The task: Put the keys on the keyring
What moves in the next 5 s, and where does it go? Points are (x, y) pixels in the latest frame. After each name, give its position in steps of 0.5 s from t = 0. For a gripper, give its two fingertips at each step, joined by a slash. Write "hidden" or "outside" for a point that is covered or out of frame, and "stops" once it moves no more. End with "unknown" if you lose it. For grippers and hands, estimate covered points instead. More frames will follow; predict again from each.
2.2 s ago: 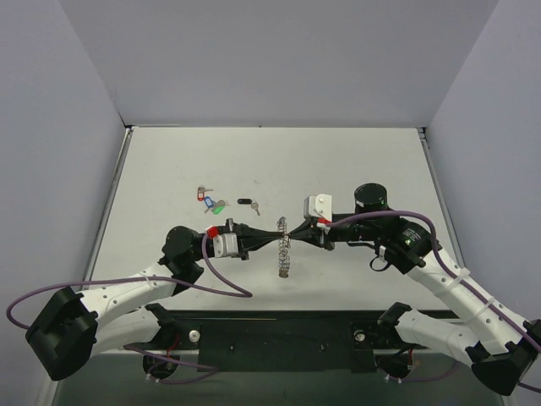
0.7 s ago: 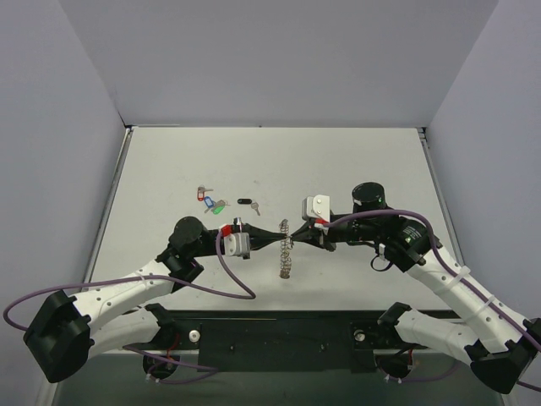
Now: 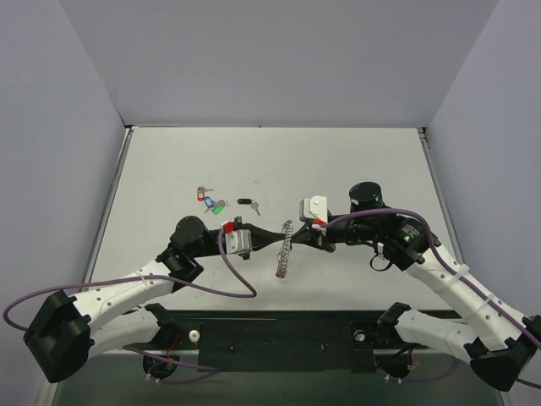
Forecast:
large keyring with wire loops: (285, 249) (284, 248) (284, 247) (285, 245) (282, 240) (280, 234) (281, 232) (284, 234) (285, 236) (282, 235) (281, 236)
plain silver key: (291, 244) (293, 243) (293, 241) (294, 238) (301, 231) (299, 228) (296, 224) (294, 224) stops
yellow-tagged key: (281, 275) (279, 274) (279, 273) (282, 273) (284, 270) (279, 264) (277, 262) (282, 264) (285, 264) (281, 263) (279, 265)
robot's left gripper: (286, 236)/(286, 236) (285, 235)/(285, 235) (285, 234)/(285, 234) (285, 233)/(285, 233) (281, 222)/(281, 222) (283, 215)/(283, 215) stops
robot's right gripper: (291, 240)/(291, 237) (293, 236)/(293, 234) (294, 235)/(294, 233) (293, 234)/(294, 231) (300, 227)/(301, 224) (298, 219)/(299, 216) (298, 216)/(299, 214) (295, 218)/(295, 215) stops

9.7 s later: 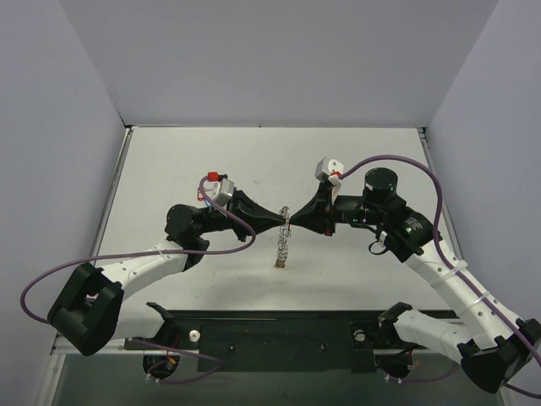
robot's right gripper: (290, 219)/(291, 217) (290, 219)/(291, 217) (290, 218)/(291, 216) (290, 218)/(291, 215) (290, 217)/(291, 215) (291, 217)/(291, 215) (293, 222)/(293, 219) (293, 224)/(294, 221) (291, 218)/(292, 216) (297, 234)/(301, 217) (309, 209)/(314, 198)

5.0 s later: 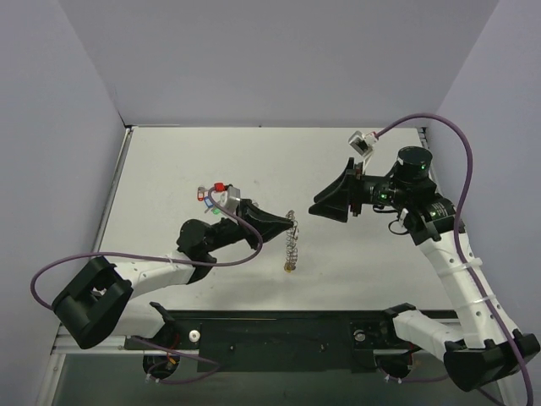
large keyring with wire loops: (291, 240) (299, 243) (304, 242) (303, 243) (302, 248) (306, 247) (304, 248) (310, 251) (315, 253) (319, 256) (323, 260)
plain silver key: (297, 232) (305, 234) (309, 234) (310, 236) (311, 239) (312, 240) (312, 241) (317, 245) (322, 249) (328, 253) (331, 257)
yellow-tagged key: (289, 268) (297, 270) (306, 271) (297, 269) (297, 275) (302, 273) (297, 274) (302, 276) (307, 278) (315, 280) (320, 283)
robot's left gripper: (292, 222)/(292, 222) (300, 224)/(300, 224) (304, 223)/(304, 223) (306, 228)/(306, 228) (307, 230)/(307, 230) (308, 231)/(308, 231) (308, 231)/(308, 231) (306, 228)/(307, 231) (296, 217)/(299, 226) (307, 227)/(308, 245) (320, 239)/(321, 251)
robot's right gripper: (310, 208)/(314, 198) (325, 217)/(329, 210) (326, 239)/(326, 228) (319, 233)/(318, 225) (315, 233)/(314, 226) (310, 232)/(310, 226) (308, 232)/(308, 230) (310, 233)/(310, 231) (317, 239)/(317, 237) (328, 249)/(327, 247) (328, 248)/(328, 246)

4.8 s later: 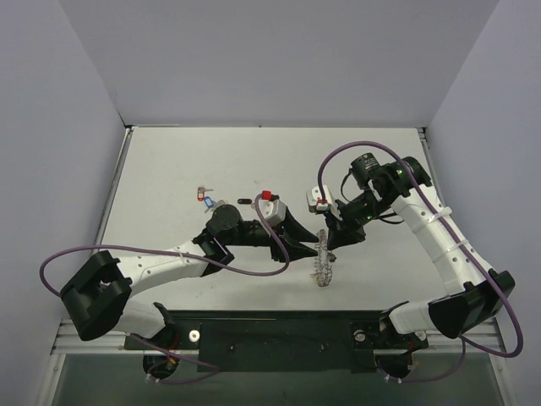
robot's left gripper: (318, 240)/(318, 252) (322, 239)/(323, 250) (324, 247)/(325, 251) (326, 249)/(326, 249) (325, 247)/(325, 247) (326, 242)/(326, 242) (326, 240)/(326, 240) (320, 234)/(322, 241) (315, 226)/(318, 238) (323, 232)/(323, 239) (324, 241)/(324, 241)
robot's right gripper: (328, 248)/(328, 246) (328, 249)/(328, 246) (328, 248)/(327, 246) (328, 248)/(327, 246) (334, 248)/(333, 241) (327, 242)/(327, 237) (327, 238)/(327, 236) (327, 239)/(327, 237) stops

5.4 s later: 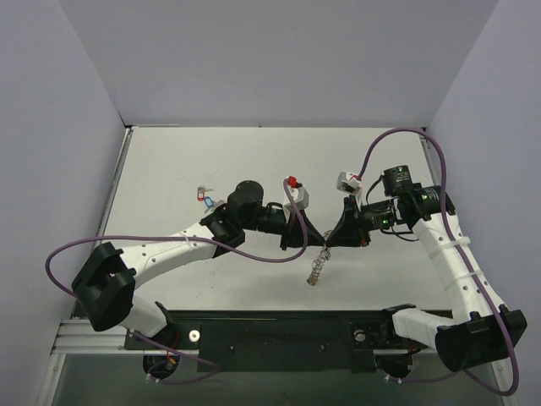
large keyring with wire loops: (320, 258) (317, 259) (316, 255) (315, 251) (314, 249) (314, 252) stops
plain silver key: (327, 253) (324, 251) (322, 249) (321, 245) (321, 243) (321, 245) (322, 245) (321, 243) (319, 243) (319, 247) (319, 250)
robot's left gripper: (324, 242)/(324, 243) (319, 245)/(319, 245) (314, 236)/(314, 236) (315, 233)/(315, 233) (316, 234)/(316, 234) (316, 235)/(316, 235) (317, 237)/(317, 237) (314, 234)/(314, 234) (314, 235)/(314, 235) stops
robot's right gripper: (326, 243)/(326, 242) (327, 239)/(328, 233) (326, 234)/(328, 230) (326, 240)/(327, 234) (325, 242)/(325, 238) (324, 241)/(324, 237) (324, 239)/(324, 237) (319, 234)/(319, 233) (323, 229)/(325, 223) (329, 253)/(327, 239) (327, 249)/(324, 236)

